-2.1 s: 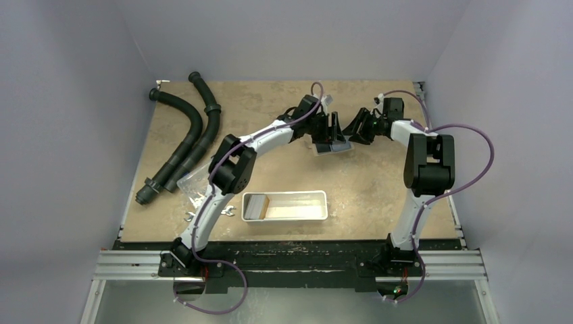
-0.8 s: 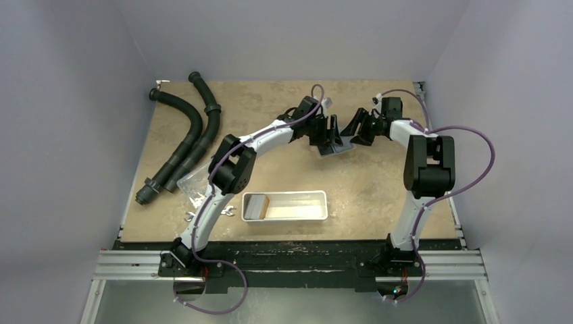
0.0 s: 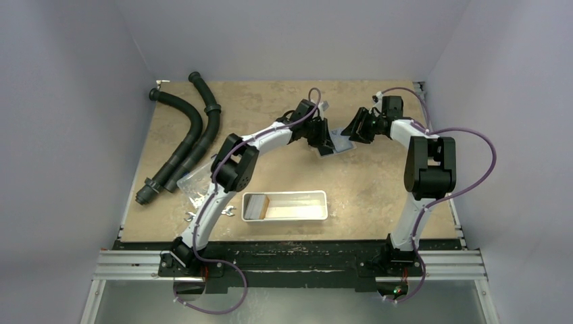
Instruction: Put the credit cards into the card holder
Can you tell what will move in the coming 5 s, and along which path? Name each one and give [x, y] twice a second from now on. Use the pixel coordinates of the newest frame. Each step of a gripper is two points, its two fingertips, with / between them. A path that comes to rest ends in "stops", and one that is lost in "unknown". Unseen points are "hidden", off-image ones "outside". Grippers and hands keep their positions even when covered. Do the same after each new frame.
blue card holder: [336, 143] [335, 142] [335, 142] [335, 142] [335, 142] [335, 143] [334, 144] [330, 144] [327, 145] stops
robot's left gripper: [332, 147]/[333, 147] [331, 145]/[332, 145] [331, 145]/[332, 145] [331, 145]/[332, 145] [330, 145]/[332, 145] [330, 145]/[332, 145] [329, 145]/[331, 145] [318, 146]/[322, 145] [315, 147]/[319, 146] [312, 145]/[317, 144] [310, 143]/[315, 141]
robot's right gripper: [342, 133]/[349, 138] [342, 135]/[351, 140] [341, 136]/[350, 141] [342, 137]/[352, 142] [341, 138]/[348, 141] [340, 137]/[348, 141] [331, 136]/[338, 139] [329, 137]/[335, 140] [330, 139]/[332, 139] stops

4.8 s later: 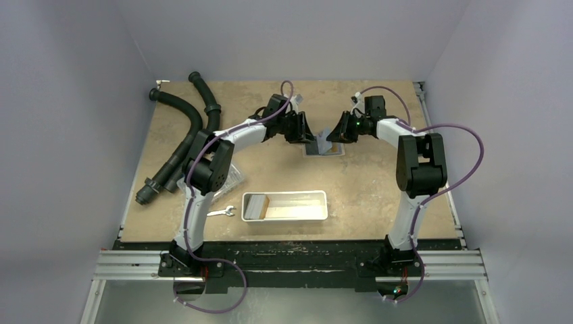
robot's left gripper: [310, 142]/[315, 140] [310, 142]/[316, 141] [309, 143]/[315, 141] [309, 144]/[316, 142] [309, 143]/[315, 141] [307, 144]/[314, 142] [303, 142]/[309, 140] [300, 143]/[305, 141] [306, 138]/[310, 136] [309, 139]/[312, 137] [298, 144]/[307, 141]
robot's right gripper: [327, 139]/[329, 140] [327, 138]/[328, 139] [324, 140]/[325, 141] [322, 139]/[324, 141] [321, 138]/[323, 139] [319, 139]/[320, 141] [310, 142]/[314, 145] [307, 140]/[314, 143] [313, 138]/[320, 140] [311, 144]/[318, 147] [315, 144]/[316, 144]

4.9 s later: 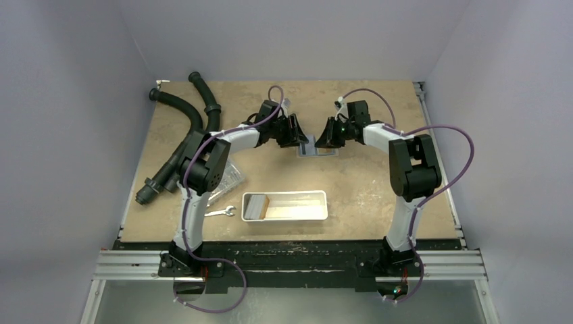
robot's left gripper: [299, 144]/[307, 141] [298, 143]/[306, 140] [300, 143]/[309, 140] [306, 144]/[315, 142] [296, 146]/[308, 143] [298, 146]/[309, 142] [297, 150]/[308, 147] [304, 149]/[313, 148] [308, 144]/[317, 143] [317, 141]/[326, 139] [315, 140]/[325, 138]

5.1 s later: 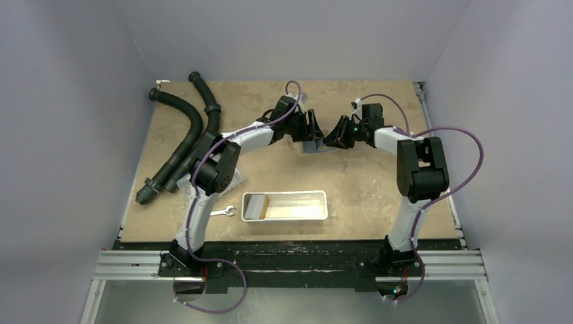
robot's left gripper: [313, 139]/[324, 137] [311, 136]/[322, 133] [311, 136]/[322, 133] [311, 136]/[322, 133] [310, 136]/[322, 133] [310, 135]/[321, 132] [309, 135]/[321, 132] [303, 128]/[316, 126] [303, 126]/[316, 124] [296, 129]/[310, 126] [279, 135]/[294, 135]
robot's right gripper: [322, 141]/[326, 143] [319, 137]/[323, 139] [313, 141]/[317, 144] [314, 141]/[316, 142] [313, 141]/[317, 143] [312, 141]/[315, 143] [313, 142]/[314, 142] [315, 141]/[315, 141] [321, 140]/[321, 140] [336, 142]/[341, 143] [322, 140]/[333, 142]

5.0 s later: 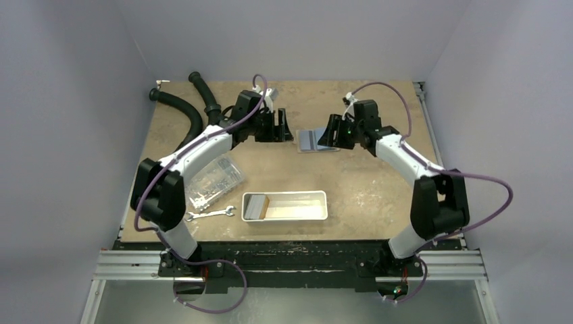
gold credit card with black stripe: [264, 207] [264, 207] [264, 207] [263, 207] [263, 207] [261, 207] [260, 207] [260, 209] [266, 209] [284, 158] [284, 148]
robot's left gripper: [276, 138]/[292, 138] [247, 149]/[265, 150] [236, 148]/[255, 148] [233, 148]/[252, 148] [233, 148]/[252, 149] [234, 149]/[252, 149] [234, 149]/[253, 149] [234, 149]/[252, 149] [234, 149]/[252, 149] [261, 142]/[273, 143] [271, 146]/[279, 143]
robot's right gripper: [319, 143]/[330, 144] [276, 188]/[290, 185] [256, 209]/[272, 211] [248, 203]/[265, 208] [250, 206]/[263, 210] [253, 206]/[260, 208] [256, 207]/[259, 208] [260, 210]/[261, 211] [271, 211]/[271, 211] [290, 158]/[290, 158] [285, 146]/[285, 146]

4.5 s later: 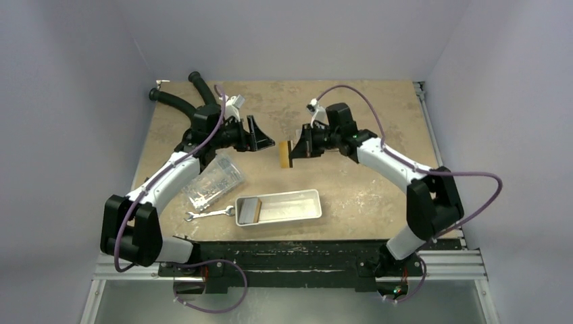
gold credit card with black stripe: [286, 154] [284, 148] [282, 142] [294, 139] [311, 137] [321, 139] [320, 143] [318, 141] [316, 138] stops
robot's left gripper: [262, 142]/[274, 142] [272, 145]/[279, 143] [279, 138]/[279, 138] [278, 130]/[278, 130] [275, 124]/[281, 119] [313, 141]/[315, 141] [307, 142]/[307, 142] stops
robot's right gripper: [290, 156]/[290, 156] [285, 146]/[285, 146] [287, 142]/[288, 143] [288, 136]/[288, 136] [319, 125]/[319, 125] [327, 143]/[327, 143] [328, 143]/[328, 143] [323, 143]/[323, 143] [322, 138]/[322, 138] stops

